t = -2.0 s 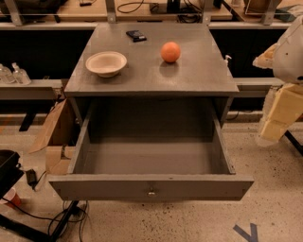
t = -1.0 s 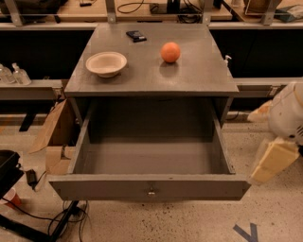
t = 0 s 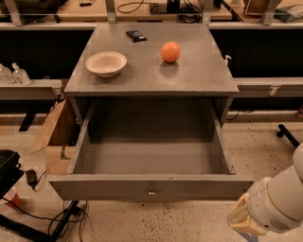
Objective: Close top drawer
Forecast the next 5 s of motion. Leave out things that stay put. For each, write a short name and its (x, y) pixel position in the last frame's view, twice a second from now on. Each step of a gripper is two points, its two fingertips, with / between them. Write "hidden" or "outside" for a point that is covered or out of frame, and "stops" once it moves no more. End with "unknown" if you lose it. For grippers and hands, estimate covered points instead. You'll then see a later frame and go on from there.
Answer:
grey top drawer: (151, 151) (151, 151) (151, 151) (151, 151) (151, 151) (151, 148) (151, 144) (151, 138) (151, 135) (151, 134) (151, 132)
robot gripper with yellow fingers: (229, 218)/(230, 224) (221, 221)/(223, 227) (204, 233)/(205, 239) (191, 226)/(193, 233) (183, 213)/(184, 221) (176, 200)/(177, 206) (173, 193)/(174, 199) (172, 193)/(173, 198) (170, 183)/(171, 188) (172, 177)/(173, 181) (179, 170)/(180, 174)

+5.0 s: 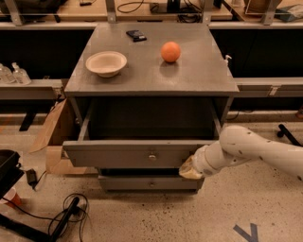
grey top drawer: (151, 132) (151, 131) (151, 130) (151, 130) (151, 130) (151, 126) (151, 122) (151, 122) (151, 122) (151, 121) (151, 119)
robot gripper with yellow fingers: (179, 170)/(180, 174) (187, 163)/(188, 167) (195, 156)/(195, 160) (194, 157)/(194, 160) (193, 157)/(194, 161) (197, 147)/(193, 172) (200, 138)/(193, 183) (198, 142)/(192, 174) (196, 147)/(195, 157) (202, 138)/(203, 141) (205, 133)/(205, 137)

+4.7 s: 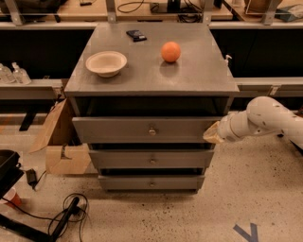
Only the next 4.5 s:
robot gripper with yellow fingers: (204, 135)/(204, 138) (205, 132)/(205, 136) (207, 130)/(207, 133) (208, 128)/(209, 132) (214, 130)/(214, 135) (225, 132)/(225, 138) (244, 131)/(244, 140) (263, 123)/(263, 130) stops

